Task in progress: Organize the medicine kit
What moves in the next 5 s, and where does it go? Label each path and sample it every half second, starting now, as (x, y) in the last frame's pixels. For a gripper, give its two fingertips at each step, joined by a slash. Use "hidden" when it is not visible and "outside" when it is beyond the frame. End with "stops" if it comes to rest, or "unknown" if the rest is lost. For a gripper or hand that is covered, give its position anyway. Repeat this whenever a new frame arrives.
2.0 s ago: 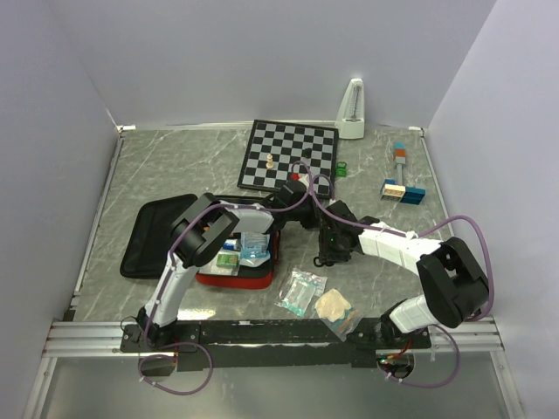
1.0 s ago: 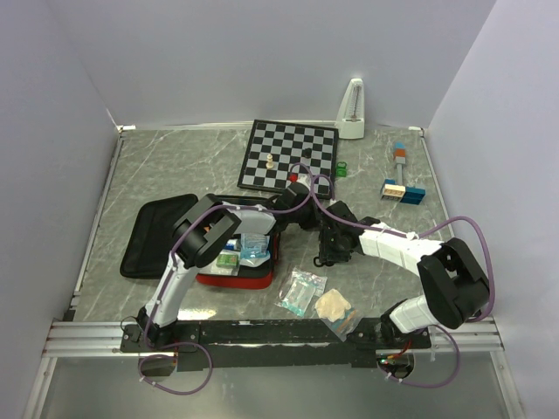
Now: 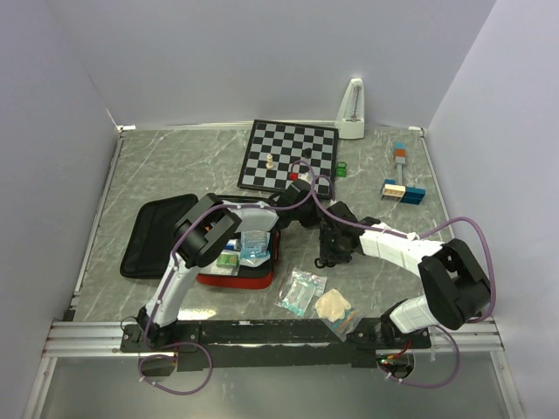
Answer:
robot's left gripper: (328, 221)/(328, 221) (327, 221)/(327, 221) (322, 223)/(322, 223) (324, 221)/(324, 221) (324, 226)/(324, 226) (324, 227)/(324, 227) (324, 226)/(324, 226) (324, 226)/(324, 226) (324, 226)/(324, 226) (322, 226)/(322, 226) (316, 220)/(316, 220)
robot's right gripper: (321, 261)/(332, 262) (324, 263)/(335, 263) (325, 263)/(336, 263) (325, 263)/(336, 263) (325, 263)/(336, 263) (325, 263)/(336, 263) (324, 262)/(337, 263) (328, 265)/(340, 265) (336, 265)/(336, 265) (335, 262)/(337, 262) (331, 242)/(344, 243)

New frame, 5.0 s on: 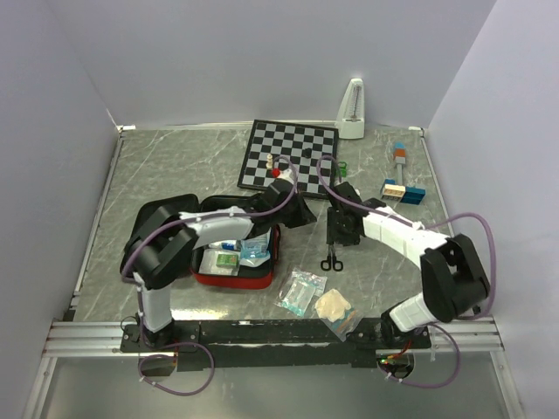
black-handled scissors: (331, 256) (332, 256) (334, 255) (331, 255) (321, 246) (284, 225) (260, 231) (245, 244) stops
robot's left gripper: (315, 219)/(315, 219) (299, 213)/(299, 213) (261, 226)/(262, 226) (251, 232)/(252, 231) (247, 231)/(248, 230) (239, 229)/(240, 228) (230, 230)/(232, 230) (225, 233)/(232, 230) (233, 239)/(245, 235) (237, 245)/(248, 241) (200, 241)/(219, 227)
robot's right gripper: (331, 243)/(344, 243) (328, 240)/(338, 241) (333, 241)/(334, 241) (329, 242)/(330, 242) (321, 229)/(323, 229) (283, 201)/(285, 201) (252, 216)/(254, 216) (241, 217)/(256, 216) (310, 259)/(324, 258) (312, 269)/(325, 268) (280, 231)/(306, 228)

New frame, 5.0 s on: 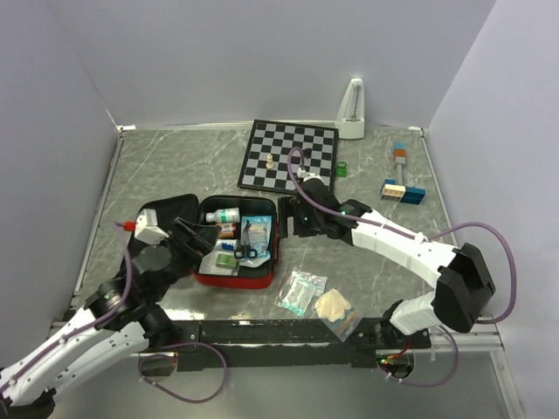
red and black medicine case: (202, 241) (202, 241) (206, 241) (215, 240) (225, 239) (235, 238) (244, 236) (242, 227) (250, 218) stops
black-handled scissors: (245, 244) (245, 244) (250, 243) (259, 243) (268, 243) (278, 244) (287, 244) stops
clear packet with teal strips: (297, 294) (297, 294) (297, 294) (298, 294) (305, 295) (312, 296) (319, 297) stops
small clear packet of wipes: (309, 281) (309, 281) (309, 281) (310, 281) (317, 282) (324, 283) (330, 284) stops
robot's left gripper: (200, 240)/(219, 227) (204, 249)/(226, 236) (187, 251)/(208, 235) (181, 257)/(201, 239) (188, 266)/(206, 246) (211, 275)/(216, 251) (199, 258)/(199, 236) (199, 246)/(206, 236) (202, 215)/(221, 207) (199, 198)/(224, 193) (208, 182)/(229, 180)
robot's right gripper: (280, 231)/(306, 228) (308, 278)/(335, 275) (266, 218)/(292, 217) (287, 225)/(297, 225) (314, 231)/(326, 231) (314, 231)/(327, 231) (313, 234)/(325, 234) (312, 236)/(324, 235) stops

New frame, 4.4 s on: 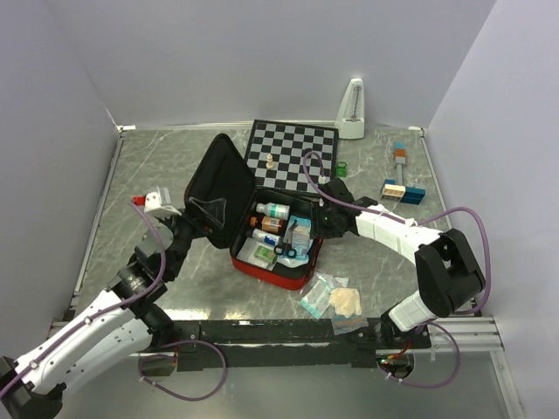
red and black medicine case: (252, 218) (254, 218) (255, 218) (254, 221) (246, 228) (243, 229) (243, 230) (243, 231) (246, 232) stops
black-handled scissors: (287, 243) (287, 242) (287, 241) (285, 244) (280, 249) (277, 251) (277, 251) (282, 250) (287, 248) (291, 247) (292, 247)
clear packet with teal strips: (319, 297) (319, 297) (319, 297) (318, 297) (318, 298) (318, 298) (318, 298) (320, 298) (325, 298) (331, 297) (334, 297)
small clear packet of wipes: (330, 284) (330, 284) (330, 284) (330, 284) (330, 284) (330, 284) (330, 284) (332, 283) (337, 282) (343, 280) (345, 279)
robot's left gripper: (199, 205)/(223, 199) (206, 188)/(228, 184) (215, 177)/(226, 177) (213, 186)/(224, 187) (192, 207)/(206, 205) (191, 193)/(209, 191) (199, 188)/(202, 188) (184, 197)/(187, 196) (181, 210)/(183, 209) (181, 210)/(184, 209) (191, 204)/(194, 203)
robot's right gripper: (312, 236)/(323, 236) (311, 237)/(322, 236) (310, 237)/(321, 237) (311, 237)/(322, 236) (302, 227)/(319, 224) (299, 230)/(317, 226) (298, 230)/(317, 227) (305, 235)/(325, 232) (313, 222)/(326, 222) (281, 203)/(309, 201) (236, 202)/(265, 198)

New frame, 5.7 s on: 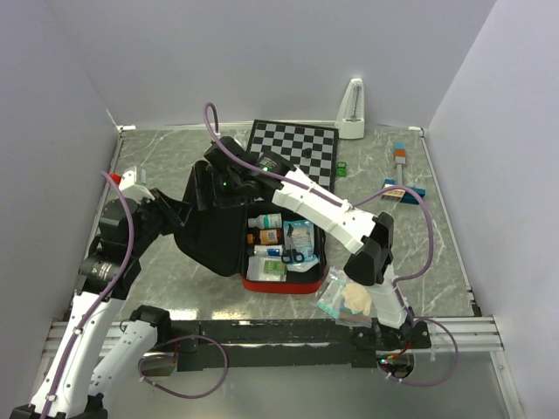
red and black medicine case: (249, 233) (249, 233) (249, 233) (244, 233) (237, 232) (221, 230) (230, 232) (240, 235) stops
black-handled scissors: (292, 247) (292, 247) (292, 247) (286, 248) (277, 249) (244, 248) (247, 247) (256, 250) stops
robot's left gripper: (188, 205)/(191, 204) (187, 206)/(189, 205) (185, 208)/(187, 207) (183, 208)/(185, 207) (179, 206)/(181, 205) (181, 191)/(184, 190) (202, 194)/(204, 194) (211, 196)/(213, 196) (204, 193)/(206, 193) (199, 193)/(202, 193) (199, 193)/(202, 193)
robot's right gripper: (199, 208)/(230, 204) (213, 215)/(240, 210) (219, 210)/(247, 205) (234, 195)/(265, 191) (298, 222)/(323, 219) (308, 238)/(336, 238) (243, 210)/(268, 213) (214, 207)/(239, 213) (214, 210)/(238, 217) (217, 209)/(241, 216) (218, 209)/(243, 215)

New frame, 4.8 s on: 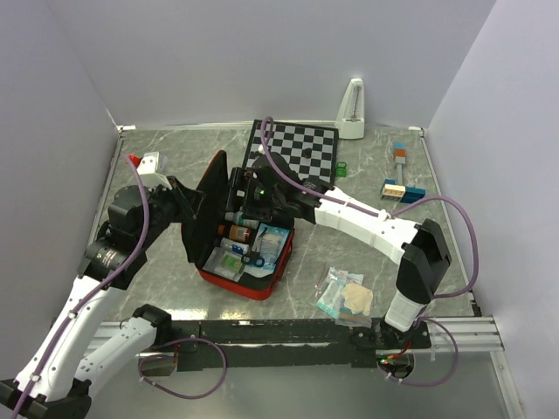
clear bag of cream gloves: (355, 305) (355, 305) (355, 305) (355, 305) (350, 302) (335, 288) (309, 259) (272, 227) (228, 204) (212, 198) (206, 202)
robot's left gripper: (199, 193)/(202, 193) (199, 192)/(201, 192) (178, 198)/(180, 197) (174, 199)/(177, 198) (175, 200)/(177, 199) (174, 200)/(176, 199) (175, 200)/(177, 199) (193, 200)/(195, 199) stops
robot's right gripper: (218, 208)/(242, 215) (223, 209)/(249, 215) (306, 242)/(334, 241) (328, 278)/(353, 277) (330, 285)/(339, 285) (322, 268)/(322, 268) (312, 242)/(312, 242) (267, 198)/(267, 198) (235, 181)/(235, 181) (223, 172)/(223, 172) (213, 177)/(213, 177)

